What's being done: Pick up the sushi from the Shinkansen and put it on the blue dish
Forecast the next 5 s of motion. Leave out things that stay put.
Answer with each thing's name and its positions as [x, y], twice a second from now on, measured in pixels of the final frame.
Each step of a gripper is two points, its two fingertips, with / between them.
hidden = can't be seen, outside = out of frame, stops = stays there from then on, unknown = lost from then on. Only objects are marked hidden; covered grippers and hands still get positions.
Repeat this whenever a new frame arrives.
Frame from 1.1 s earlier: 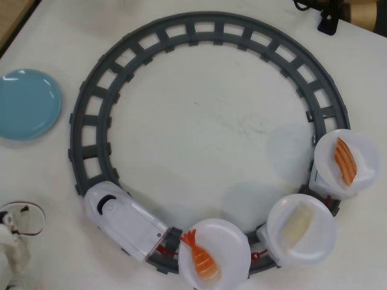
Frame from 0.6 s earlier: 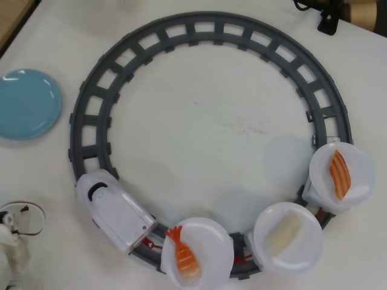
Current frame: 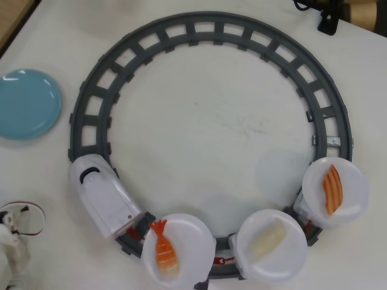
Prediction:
shrimp sushi: [165, 250] [150, 242] [135, 233] [121, 224] [110, 212] [99, 200] [90, 186] [85, 173] [81, 159] [79, 145] [79, 132]
white squid sushi: [267, 242] [252, 245] [236, 248] [221, 249] [205, 248] [190, 246] [175, 241] [160, 235] [147, 228] [135, 219] [124, 209]
striped salmon sushi: [332, 189] [323, 200] [313, 212] [303, 222] [291, 230] [279, 238] [264, 243] [248, 247] [232, 249] [217, 250] [201, 249]
white toy Shinkansen locomotive: [105, 196] [100, 183] [94, 169] [90, 156] [87, 143] [86, 130] [86, 117] [88, 104] [92, 93] [96, 82] [103, 72]
train car with white plate: [179, 251] [164, 244] [150, 238] [136, 230] [124, 221] [113, 210] [104, 198] [96, 185] [90, 172] [86, 159] [82, 145]
train car with white plate: [270, 245] [255, 249] [240, 252] [224, 254] [208, 254] [192, 253] [177, 249] [161, 243] [147, 235] [134, 228] [123, 219]
train car with white plate: [334, 192] [325, 203] [316, 214] [306, 225] [295, 233] [282, 240] [268, 246] [252, 251] [236, 254] [221, 255] [205, 254]
white robot gripper: [24, 257]/[19, 259] [22, 254]/[17, 255] [20, 252]/[15, 251] [19, 251]/[13, 249] outside outside [38, 204]/[22, 188] [66, 188]/[49, 171] [84, 168]/[68, 151] [84, 153]/[67, 138] [84, 139]/[70, 126]

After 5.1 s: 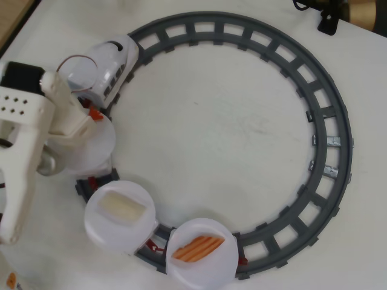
shrimp sushi: [79, 130] [56, 112] [12, 113] [8, 110] [13, 105] stops
white squid sushi: [122, 207] [113, 197] [104, 185] [98, 172] [92, 159] [89, 147] [87, 134] [87, 121] [87, 108] [90, 95] [94, 82]
striped salmon sushi: [198, 249] [184, 245] [168, 240] [154, 234] [141, 226] [130, 217] [119, 207] [110, 195] [101, 184] [94, 170] [89, 157]
white toy Shinkansen locomotive: [104, 70] [111, 61] [120, 53] [130, 46] [139, 39] [151, 33] [162, 27] [174, 24] [186, 21] [200, 18] [213, 17]
train car with white plate: [82, 143] [81, 130] [82, 116] [84, 104] [87, 92] [93, 81] [100, 70] [108, 60] [116, 51] [126, 42] [136, 34]
train car with white plate: [120, 217] [110, 206] [101, 194] [95, 182] [88, 170] [84, 157] [82, 143] [81, 130] [81, 117] [84, 104] [88, 91]
train car with white plate: [202, 254] [187, 252] [172, 248] [158, 241] [144, 235] [132, 226] [121, 217] [111, 206] [101, 194] [93, 181] [88, 168]
white robot gripper: [83, 136]/[71, 123] [62, 118]/[48, 106] [18, 118]/[8, 108] [14, 115]/[3, 105] [20, 111]/[5, 100] [20, 108]/[2, 93] [9, 124]/[0, 110] [4, 153]/[0, 142] [9, 194]/[3, 189] [21, 241]/[15, 240] [26, 257]/[21, 258]

